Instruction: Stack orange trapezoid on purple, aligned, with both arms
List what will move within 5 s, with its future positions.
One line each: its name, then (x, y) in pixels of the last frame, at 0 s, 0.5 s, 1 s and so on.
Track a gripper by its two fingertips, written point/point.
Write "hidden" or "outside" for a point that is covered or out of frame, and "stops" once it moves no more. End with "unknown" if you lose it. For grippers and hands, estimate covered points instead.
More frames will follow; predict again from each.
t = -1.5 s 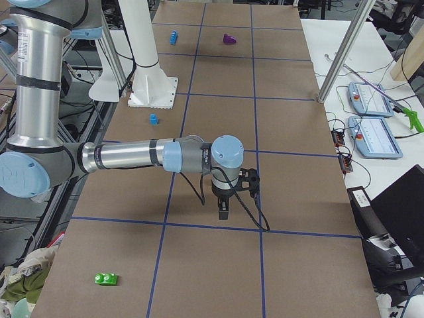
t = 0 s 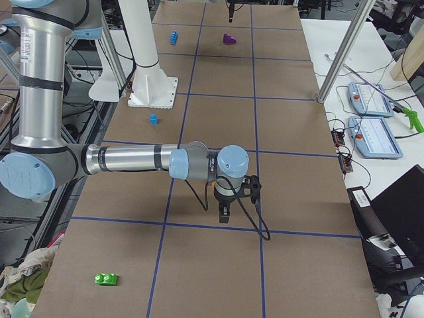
purple trapezoid block: (229, 40) (229, 40) (229, 40) (230, 41) (232, 44) (227, 57) (223, 71) (224, 80) (226, 89) (227, 94) (227, 94)
robot's left gripper: (229, 19)/(228, 24) (228, 31)/(228, 37) (227, 36)/(226, 43) (226, 41)/(226, 43) (229, 43)/(229, 45) (223, 60)/(222, 63) (219, 74)/(218, 78) (222, 87)/(221, 91) (223, 94)/(222, 98) stops

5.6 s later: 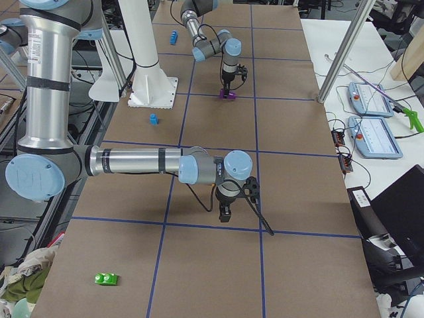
orange trapezoid block: (219, 181) (219, 181) (219, 181) (219, 181) (219, 181) (219, 181) (220, 174) (225, 141) (231, 107) (231, 95) (229, 90)
robot's left gripper: (224, 93)/(223, 99) (227, 86)/(227, 95) (229, 78)/(229, 87) (229, 78)/(229, 86) (228, 78)/(229, 87) (228, 78)/(229, 87) (228, 78)/(229, 87) (229, 74)/(230, 82) (230, 60)/(229, 67) (232, 43)/(230, 50) (232, 38)/(230, 45)
robot's right gripper: (220, 196)/(222, 217) (223, 190)/(226, 211) (228, 174)/(228, 192) (222, 168)/(223, 185) (218, 170)/(218, 186) (216, 176)/(216, 188) (216, 175)/(216, 182) (225, 149)/(226, 154) (229, 108)/(229, 113) (227, 82)/(227, 85) (224, 81)/(224, 85)

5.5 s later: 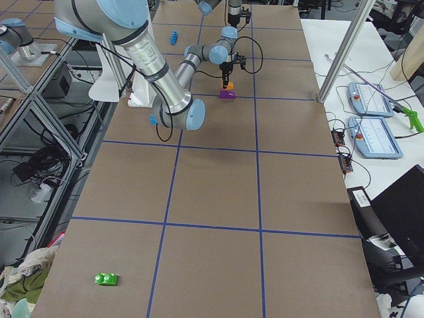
robot's left gripper: (232, 38)/(230, 45) (232, 38)/(230, 46) (232, 38)/(230, 46) (232, 38)/(230, 46) (232, 38)/(230, 46) (232, 38)/(230, 46) (232, 38)/(230, 46) (232, 38)/(230, 46) (232, 38)/(230, 46) (234, 34)/(232, 41) (241, 14)/(237, 19)
robot's right gripper: (224, 85)/(224, 89) (224, 88)/(224, 92) (224, 88)/(224, 92) (224, 89)/(225, 93) (225, 89)/(226, 93) (225, 89)/(226, 93) (225, 90)/(225, 94) (226, 91)/(226, 94) (228, 81)/(228, 91) (236, 86)/(234, 99) (241, 125)/(241, 140)

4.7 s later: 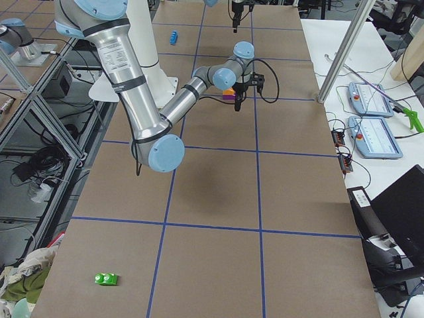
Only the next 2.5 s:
robot's left gripper: (236, 28)/(233, 35) (243, 7)/(239, 12) outside/(240, 2) stops
robot's right gripper: (239, 97)/(237, 111) (241, 144)/(242, 161) (232, 198)/(234, 220) (229, 210)/(230, 234) (231, 205)/(233, 229) (231, 203)/(233, 227)

